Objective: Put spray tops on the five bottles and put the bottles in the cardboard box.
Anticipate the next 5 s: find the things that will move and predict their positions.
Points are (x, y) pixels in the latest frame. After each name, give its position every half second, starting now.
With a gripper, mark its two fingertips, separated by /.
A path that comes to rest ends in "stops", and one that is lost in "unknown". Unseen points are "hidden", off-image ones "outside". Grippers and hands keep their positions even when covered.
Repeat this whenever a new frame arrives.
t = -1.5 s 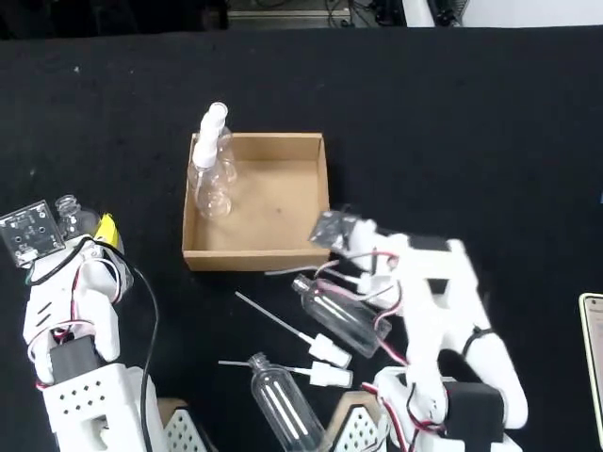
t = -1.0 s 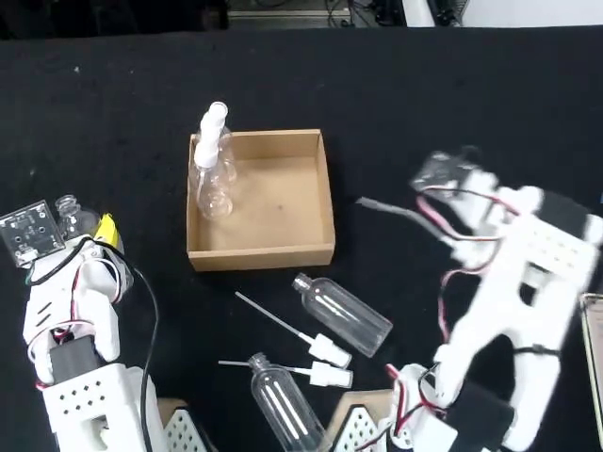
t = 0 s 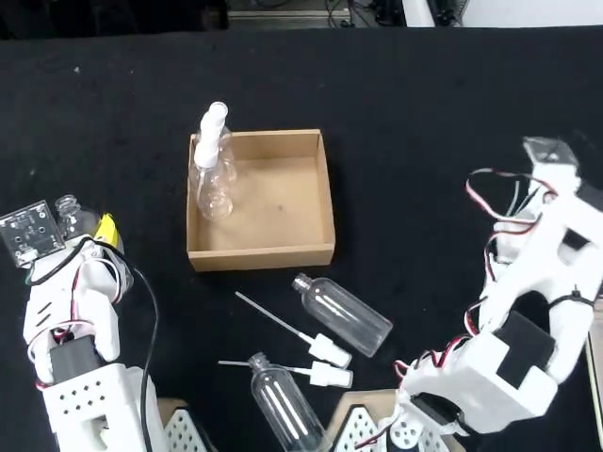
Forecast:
clear plastic bottle: (83, 229) (83, 229) (83, 229) (83, 230) (84, 231) (85, 232) (85, 232) (86, 231) (91, 230) (89, 219) (78, 200)
white spray top: (510, 235) (510, 241) (511, 246) (506, 248) (500, 249) (494, 249) (492, 229) (472, 165) (383, 151) (274, 133) (173, 93)
left gripper: (58, 224)/(107, 215) (58, 224)/(107, 215) (58, 224)/(107, 215) (59, 225)/(108, 216) (60, 226)/(109, 217) (60, 227)/(109, 218) (60, 227)/(109, 218) (61, 227)/(110, 217) (67, 225)/(116, 214) (63, 212)/(113, 198) (51, 188)/(101, 170)
right gripper: (499, 243)/(520, 246) (498, 250)/(519, 253) (498, 257)/(518, 261) (493, 255)/(513, 262) (486, 252)/(506, 261) (480, 249)/(500, 259) (478, 229)/(497, 240) (457, 168)/(480, 172) (365, 159)/(393, 149) (252, 142)/(285, 120) (144, 98)/(183, 69)

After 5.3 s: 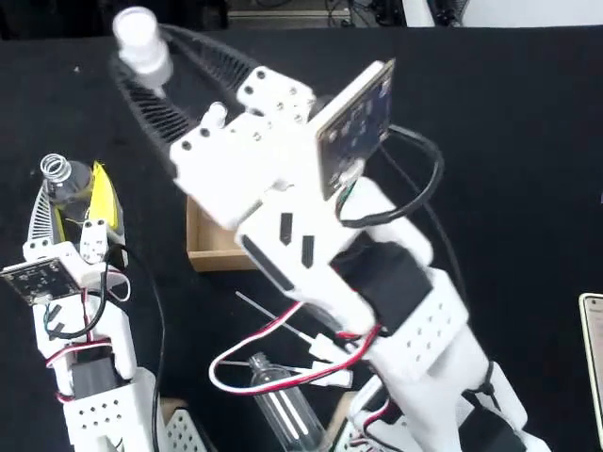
clear plastic bottle: (74, 194) (94, 190) (113, 186) (148, 190) (183, 194) (197, 196) stops
white spray top: (146, 56) (99, 42) (52, 28) (104, 41) (155, 53) (174, 58) (174, 57) (178, 54) (179, 55) (178, 64) (186, 70)
left gripper: (46, 179)/(96, 162) (67, 173)/(118, 167) (89, 168)/(139, 171) (127, 168)/(176, 179) (165, 168)/(213, 187) (180, 168)/(228, 190) stops
right gripper: (112, 58)/(158, 26) (63, 40)/(108, 13) (14, 21)/(58, 0) (69, 38)/(110, 14) (125, 54)/(162, 28) (145, 61)/(181, 34) (144, 58)/(182, 32) (147, 53)/(188, 26) (148, 55)/(190, 28) (149, 64)/(189, 40) (158, 69)/(197, 49)

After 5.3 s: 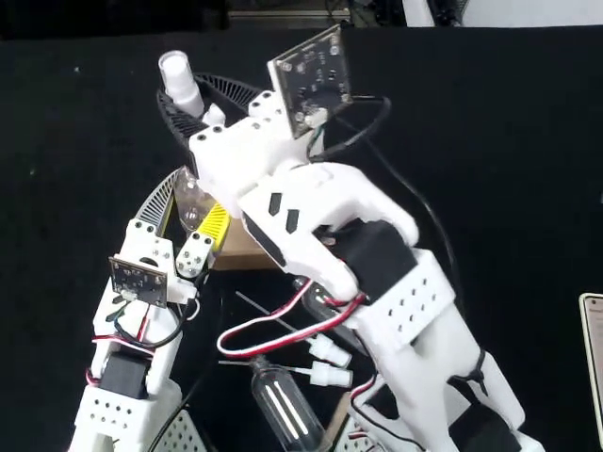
clear plastic bottle: (197, 196) (197, 198) (197, 198) (197, 198) (175, 198) (161, 198) hidden hidden hidden hidden hidden
white spray top: (183, 89) (206, 133) (202, 143) (200, 164) (176, 160) (161, 158) hidden hidden hidden hidden hidden
left gripper: (180, 168)/(228, 191) (181, 169)/(228, 193) (181, 169)/(228, 193) (180, 169)/(227, 193) (155, 171)/(205, 182) (139, 172)/(192, 176) outside outside outside outside outside
right gripper: (157, 91)/(193, 74) (183, 131)/(220, 115) (179, 140)/(216, 122) (206, 156)/(251, 125) (257, 185)/(298, 163) (287, 204)/(326, 188) (287, 209)/(325, 193) (287, 214)/(324, 198) stops

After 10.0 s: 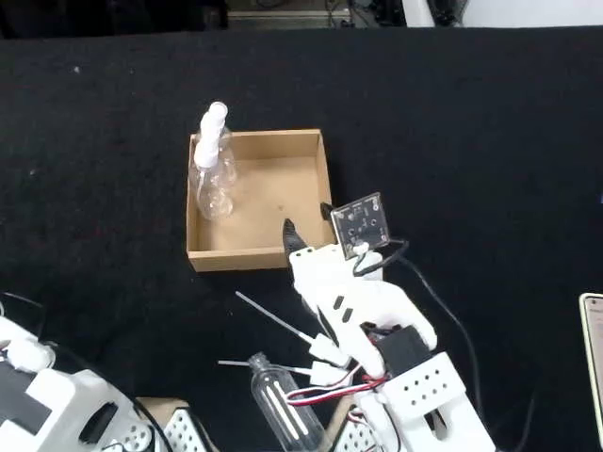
clear plastic bottle: hidden hidden hidden hidden hidden hidden hidden hidden (8, 234) (107, 207) (166, 197)
white spray top: hidden hidden hidden hidden hidden hidden hidden hidden hidden (139, 165) (159, 166)
left gripper: outside outside outside outside outside outside outside outside (6, 234)/(21, 207) (90, 189)/(134, 180) (144, 171)/(198, 172)
right gripper: (287, 219)/(322, 203) (287, 219)/(322, 203) (287, 219)/(322, 203) (287, 219)/(322, 203) (287, 219)/(322, 203) (287, 219)/(322, 203) (287, 219)/(322, 203) (288, 219)/(323, 203) (289, 216)/(325, 201) (304, 202)/(341, 190) (310, 197)/(347, 186)

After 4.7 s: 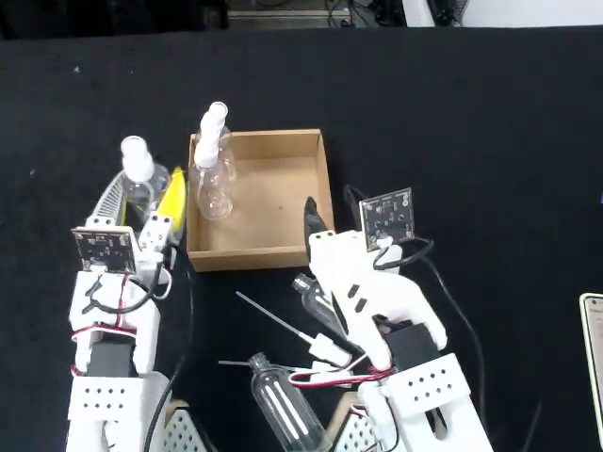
clear plastic bottle: (147, 196) (179, 198) (199, 204) (204, 209) (204, 211) (205, 213) (206, 216) (210, 225) (214, 231) stops
white spray top: (139, 165) (172, 167) (196, 172) (201, 176) (201, 178) (201, 180) (202, 184) (204, 199) (209, 208) stops
left gripper: (123, 171)/(179, 169) (158, 171)/(211, 174) (180, 177)/(230, 184) (186, 185)/(234, 191) (187, 190)/(235, 194) (187, 193)/(235, 197) (187, 198)/(235, 202) (190, 199)/(243, 204) (194, 196)/(249, 203) (189, 215)/(245, 223) (164, 245)/(223, 248)

